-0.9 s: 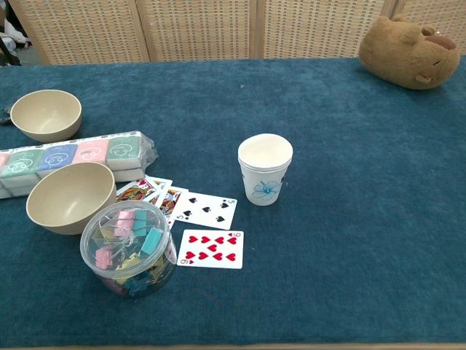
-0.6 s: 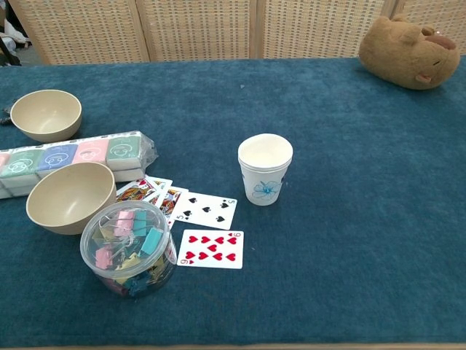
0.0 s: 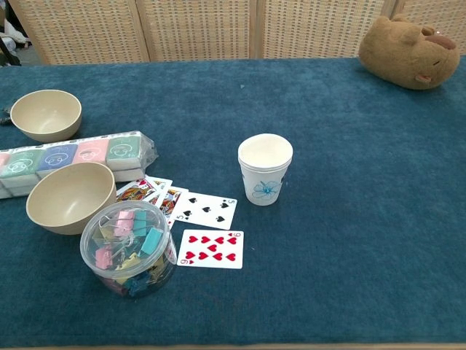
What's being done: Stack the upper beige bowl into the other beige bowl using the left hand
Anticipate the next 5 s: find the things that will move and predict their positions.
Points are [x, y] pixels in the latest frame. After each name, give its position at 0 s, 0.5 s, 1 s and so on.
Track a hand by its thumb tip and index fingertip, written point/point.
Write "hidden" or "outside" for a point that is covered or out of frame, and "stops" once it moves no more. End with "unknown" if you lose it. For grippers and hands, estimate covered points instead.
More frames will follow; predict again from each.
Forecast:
beige bowl: [46, 116] [46, 116] [46, 116] [43, 107] [61, 86] [32, 130] [39, 171] [57, 183] [65, 192] stops
black five-fingered robot hand: outside [4, 133]/[28, 104] [20, 138]/[32, 127] [23, 123]/[27, 114] [32, 107]/[34, 98] [7, 155]/[7, 144] [0, 195]/[1, 187] [19, 203]/[21, 198] [21, 211]/[30, 203] [6, 214]/[37, 184] [0, 222]/[35, 188]

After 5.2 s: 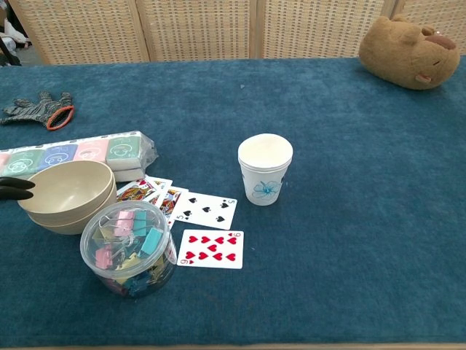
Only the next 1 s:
black five-fingered robot hand: [0, 226]/[32, 195] [0, 233]/[32, 205] [0, 232]/[34, 202]

